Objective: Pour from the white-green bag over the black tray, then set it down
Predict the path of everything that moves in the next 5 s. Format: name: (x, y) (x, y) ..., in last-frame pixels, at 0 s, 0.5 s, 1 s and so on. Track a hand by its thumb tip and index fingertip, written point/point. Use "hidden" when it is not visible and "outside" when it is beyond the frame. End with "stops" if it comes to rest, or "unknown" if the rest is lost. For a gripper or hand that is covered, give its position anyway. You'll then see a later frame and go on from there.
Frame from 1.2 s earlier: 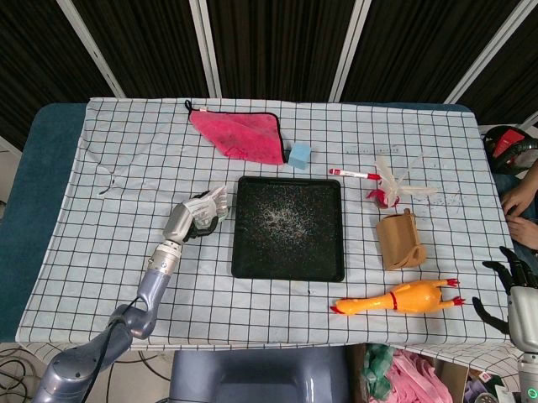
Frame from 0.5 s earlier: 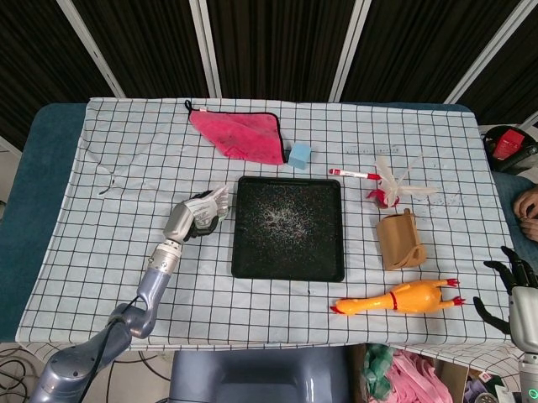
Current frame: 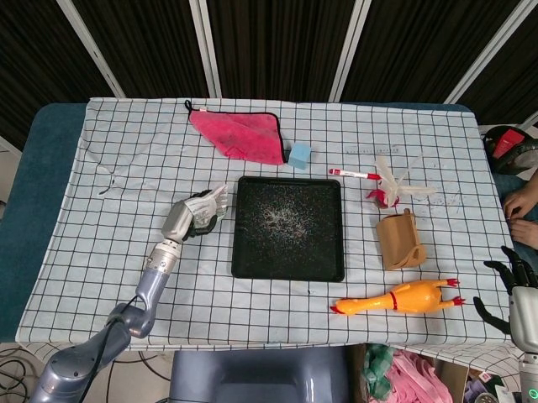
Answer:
white-green bag: (207, 207) (211, 195) (240, 191) (258, 190) (260, 189) (258, 188) (257, 187) stops
left robot hand: (215, 217)/(211, 191) (217, 205)/(220, 178) (237, 204)/(251, 176) (251, 201)/(267, 178) (253, 197)/(270, 178) (253, 196)/(270, 180) (254, 196)/(271, 182) (253, 196)/(269, 184) stops

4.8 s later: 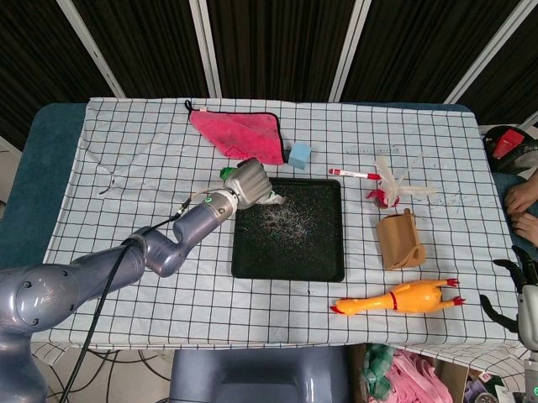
white-green bag: (253, 187) (255, 187) (252, 181) (240, 169) (216, 170) (210, 189) (218, 200) (218, 199) (218, 203) stops
left robot hand: (251, 196)/(268, 186) (252, 197)/(269, 183) (248, 192)/(263, 173) (239, 182)/(247, 158) (222, 183)/(220, 158) (217, 200)/(212, 177) (224, 207)/(220, 186) (224, 207)/(219, 186) (228, 217)/(229, 182) (218, 221)/(221, 181) (204, 226)/(210, 186)

